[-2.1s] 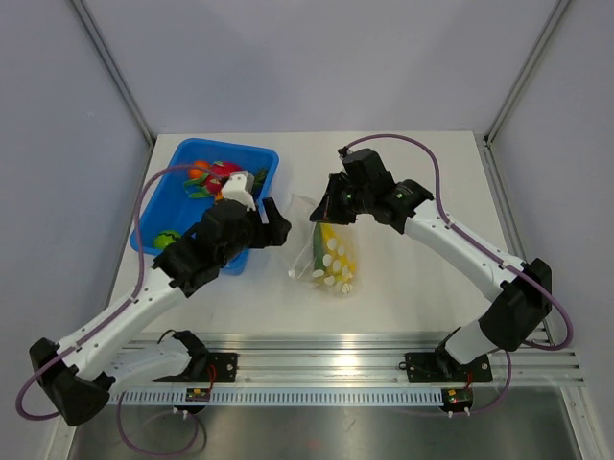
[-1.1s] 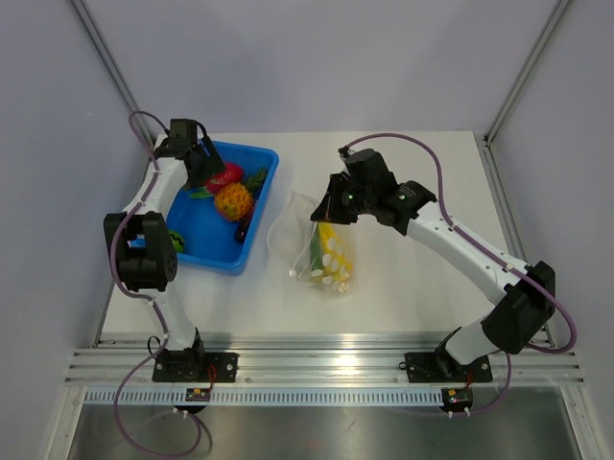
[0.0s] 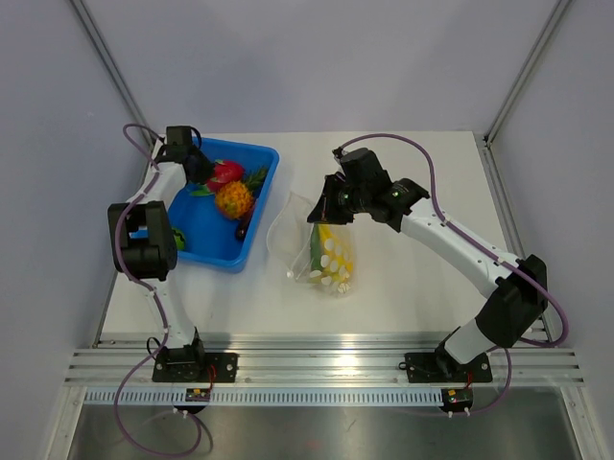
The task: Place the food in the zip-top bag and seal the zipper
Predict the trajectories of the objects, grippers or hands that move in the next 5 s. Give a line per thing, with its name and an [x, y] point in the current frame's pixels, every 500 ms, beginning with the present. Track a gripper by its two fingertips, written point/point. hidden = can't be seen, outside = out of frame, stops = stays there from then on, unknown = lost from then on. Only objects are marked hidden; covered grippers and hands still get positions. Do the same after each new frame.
robot's left gripper: [212, 173]/[212, 173] [197, 164]/[201, 160] [199, 185]/[205, 173] [199, 184]/[202, 170] [204, 177]/[205, 169] [203, 176]/[203, 176] [194, 173]/[207, 154] [210, 163]/[223, 151] [219, 160]/[227, 153] [224, 162]/[231, 157] [229, 162]/[232, 159]

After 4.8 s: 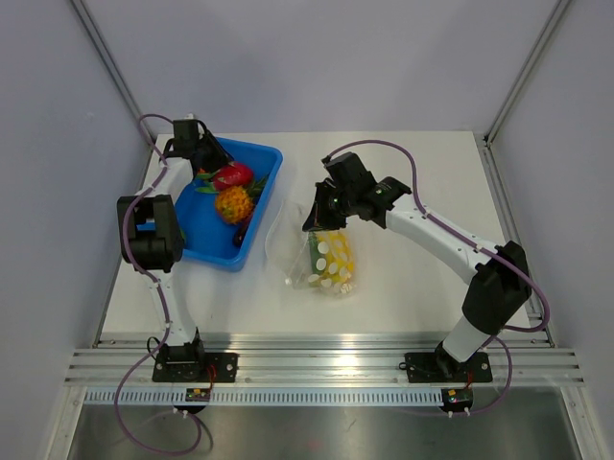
red toy dragon fruit: [230, 177] [230, 177] [225, 171] [223, 165] [236, 177] [235, 178] [235, 178] [235, 177] [237, 173] [214, 163] [227, 155]
robot's left gripper: [228, 162]/[233, 158] [231, 160]/[231, 160] [222, 154]/[222, 154] [205, 147]/[205, 147] [184, 177]/[198, 168] [220, 169]/[247, 174] [234, 172]/[252, 178] [239, 174]/[252, 179] [243, 171]/[243, 171] [208, 144]/[208, 144] [212, 131]/[212, 131]

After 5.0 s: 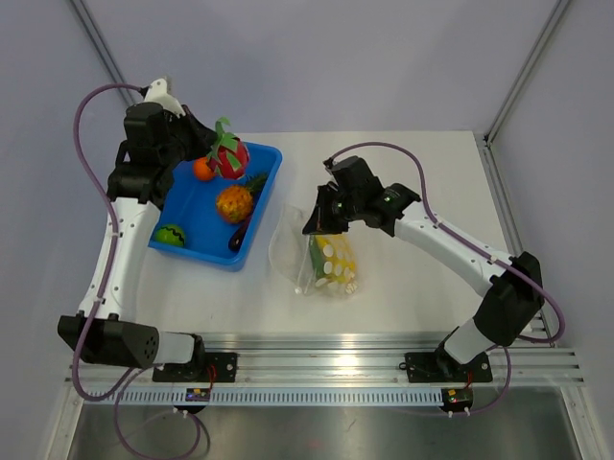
red toy dragon fruit: [228, 154] [253, 184] [261, 190] [265, 205] [289, 224] [301, 237] [303, 242] [306, 247] [297, 243] [286, 244] [284, 244]
clear zip-top bag with white dots: [313, 253] [302, 241] [280, 236] [277, 230] [295, 233] [303, 237] [304, 242] [309, 247] [298, 242] [287, 243] [283, 244]
yellow toy food: [339, 258] [326, 254] [300, 244] [300, 242] [320, 244] [330, 247] [332, 251] [336, 254] [319, 247] [305, 244] [304, 246]
green toy cucumber: [318, 258] [307, 247] [282, 241] [279, 239] hidden hidden hidden hidden hidden hidden hidden
robot's left gripper: [215, 133]/[215, 133] [240, 156]/[240, 156] [254, 168]/[254, 168] [258, 184]/[258, 184] [251, 185]/[267, 181] [238, 221]/[261, 218] [259, 225]/[280, 226] [288, 222]/[288, 222] [289, 209]/[289, 209] [278, 216]/[278, 216] [269, 220]/[269, 220]
robot's right gripper: [305, 232]/[305, 232] [292, 213]/[292, 213] [280, 203]/[280, 203] [280, 197]/[280, 197] [287, 196]/[287, 196] [292, 203]/[292, 203] [297, 212]/[297, 212] [306, 216]/[320, 219] [336, 255]/[350, 243] [288, 283]/[307, 265] [259, 289]/[280, 272]

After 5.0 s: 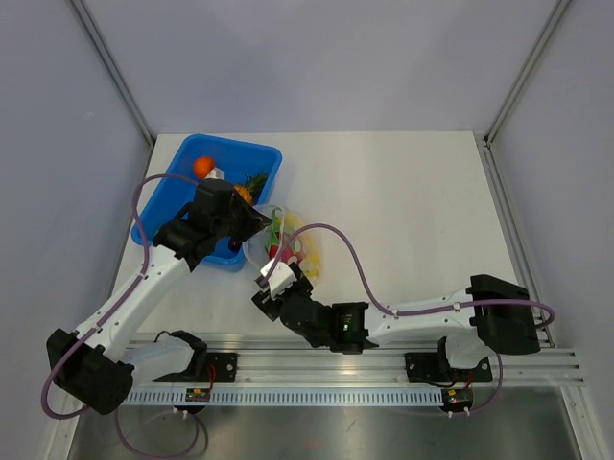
red toy dragon fruit: [284, 244] [278, 246] [310, 261] [319, 272] [324, 275] [324, 275] [321, 271] stops
clear zip-top bag with white dots: [283, 244] [279, 244] [308, 250] [316, 258] [320, 262] stops
yellow toy food: [304, 246] [297, 245] [329, 260] [332, 264] [335, 265] stops
robot's left gripper: [269, 220]/[269, 220] [264, 221]/[264, 221] [254, 216]/[278, 207] [283, 215]/[300, 238] [319, 235]/[326, 269] [328, 252]/[329, 255] [324, 250]/[324, 250] stops
robot's right gripper: [261, 290]/[282, 272] [275, 274]/[277, 273] [318, 237]/[320, 236] [321, 254]/[323, 252] [330, 256]/[331, 254] [335, 259]/[336, 257] [349, 259]/[357, 249] [337, 262]/[346, 251] [335, 256]/[342, 245] [335, 251]/[344, 238] [333, 251]/[333, 251]

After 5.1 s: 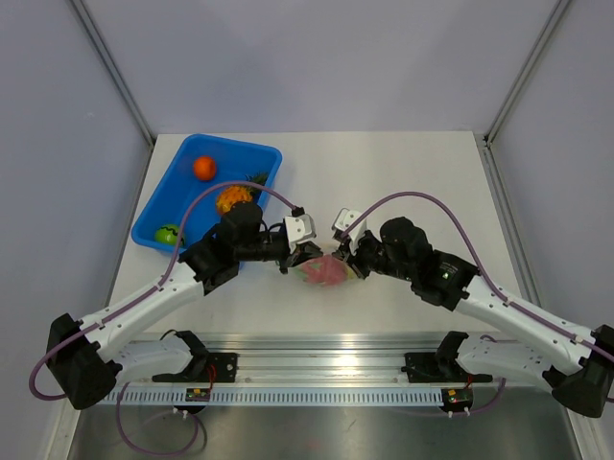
red toy dragon fruit: [321, 269] [323, 272] [324, 273] [324, 273] [326, 273] [336, 270] [359, 263] [363, 257] [371, 250] [366, 193] [357, 216]
clear zip-top bag with white dots: [321, 264] [321, 266] [320, 266] [320, 266] [322, 267] [333, 264] [359, 254] [362, 246] [367, 238] [365, 188] [353, 207]
yellow toy food: [337, 264] [338, 264] [338, 264] [338, 264] [340, 264] [351, 260] [374, 247] [381, 241] [382, 236] [373, 180] [351, 185]
robot's left gripper: [323, 253]/[324, 254] [329, 235]/[332, 256] [338, 242]/[339, 252] [337, 249]/[338, 257] [338, 254]/[338, 254] [334, 257]/[334, 258] [313, 263]/[313, 264] [296, 263]/[297, 263] [312, 240]/[312, 240] [319, 179]/[330, 193] [277, 186]/[303, 207]
robot's right gripper: [333, 252]/[333, 252] [336, 255]/[336, 255] [336, 255]/[336, 255] [337, 255]/[337, 255] [337, 254]/[337, 254] [346, 243]/[346, 243] [381, 216]/[381, 216] [396, 215]/[396, 215] [404, 198]/[404, 198] [402, 155]/[425, 154] [406, 197]/[443, 201]

